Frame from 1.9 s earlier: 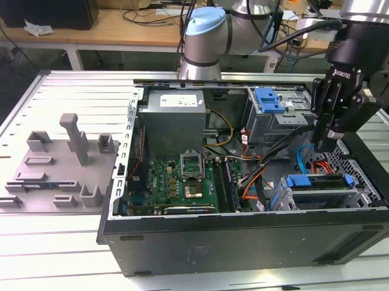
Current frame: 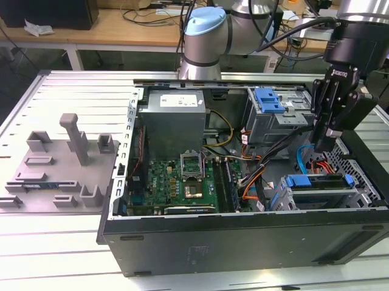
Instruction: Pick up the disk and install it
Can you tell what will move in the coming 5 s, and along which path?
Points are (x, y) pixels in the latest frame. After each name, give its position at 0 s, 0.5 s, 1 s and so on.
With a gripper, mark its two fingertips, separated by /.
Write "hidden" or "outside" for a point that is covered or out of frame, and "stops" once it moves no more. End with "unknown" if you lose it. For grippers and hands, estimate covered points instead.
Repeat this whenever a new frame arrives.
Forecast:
gripper: (316, 142)/(323, 149) (318, 144)/(323, 148) (319, 145)/(322, 147) (319, 145)/(322, 147) (318, 145)/(321, 148) (319, 145)/(322, 148) (322, 148)/(325, 151) (321, 148)/(324, 151) (321, 149)/(323, 151) stops

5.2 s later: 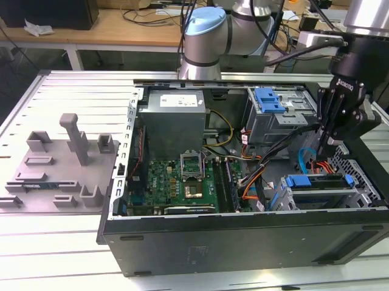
gripper: (323, 153)/(324, 155) (326, 156)/(328, 158) (325, 156)/(326, 159) (323, 158)/(324, 161) (323, 158)/(325, 161) (325, 161)/(327, 164) stops

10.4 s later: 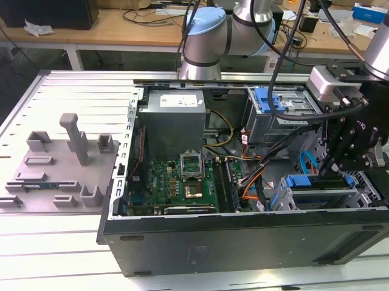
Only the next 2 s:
gripper: (324, 171)/(326, 174) (323, 172)/(325, 175) (323, 171)/(325, 176) (326, 158)/(335, 173) (332, 154)/(338, 165)

